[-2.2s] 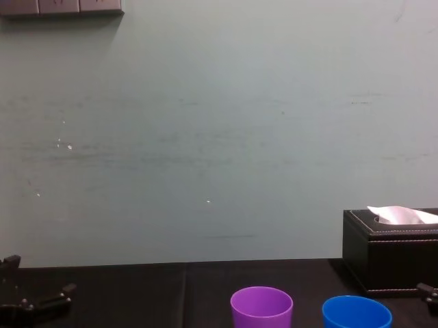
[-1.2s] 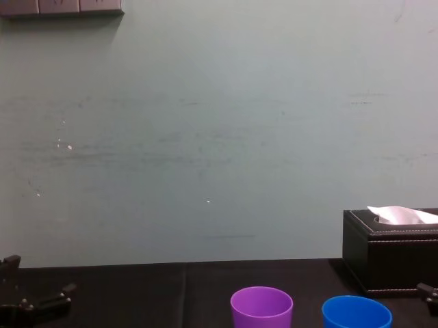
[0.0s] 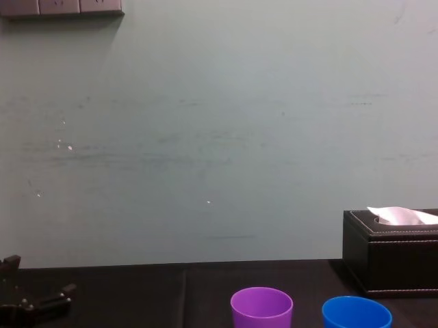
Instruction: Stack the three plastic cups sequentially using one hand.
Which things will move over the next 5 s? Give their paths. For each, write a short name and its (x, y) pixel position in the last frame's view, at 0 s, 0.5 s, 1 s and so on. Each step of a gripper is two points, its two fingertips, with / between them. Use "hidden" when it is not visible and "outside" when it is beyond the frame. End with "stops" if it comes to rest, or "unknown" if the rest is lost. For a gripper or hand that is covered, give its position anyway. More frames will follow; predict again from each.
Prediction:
blue plastic cup: (357, 326) (357, 326) (357, 326) (357, 326) (357, 326) (356, 326) (357, 310) (359, 289) (361, 269) (320, 236) (283, 235)
right gripper: outside (422, 327)/(437, 310) (377, 327)/(409, 320) (347, 327)/(390, 320) (330, 327)/(374, 318) (327, 327)/(364, 319) (327, 309)/(363, 298) (327, 285)/(364, 272) (326, 261)/(365, 246) (287, 225)/(325, 212) (249, 223)/(288, 209)

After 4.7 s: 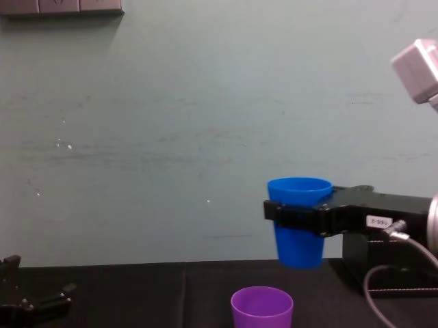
blue plastic cup: (300, 221) (272, 243) (266, 261) (264, 270) (263, 277) (262, 295) (261, 316) stops
right gripper: (267, 210)/(305, 197) (237, 232)/(277, 217) (231, 249)/(272, 232) (230, 258)/(270, 241) (229, 266)/(269, 247) (227, 268)/(269, 247) (224, 269)/(270, 245) (240, 258)/(285, 234) (317, 273)/(361, 246) outside outside

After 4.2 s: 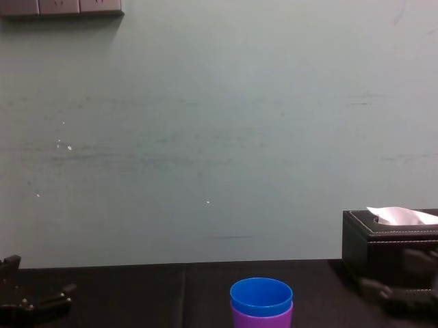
yellow-green plastic cup: hidden hidden hidden hidden hidden hidden hidden hidden hidden (309, 275) (293, 264)
right gripper: (361, 288)/(406, 259) outside outside outside outside outside outside outside outside (276, 271)/(322, 249) (262, 260)/(305, 238)

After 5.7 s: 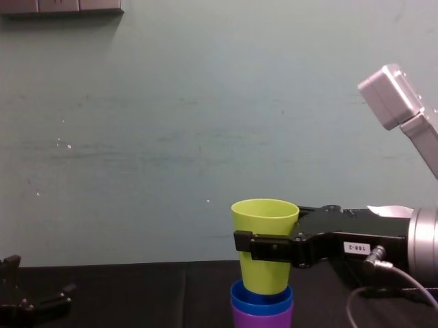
yellow-green plastic cup: (265, 245) (263, 255) (260, 266) (260, 278) (261, 290) (261, 303) stops
right gripper: (236, 241)/(275, 218) (234, 252)/(272, 228) (232, 263)/(269, 238) (244, 261)/(284, 236) (267, 250)/(309, 227) (290, 239)/(335, 217) (326, 261)/(377, 243) (357, 286)/(414, 270) stops

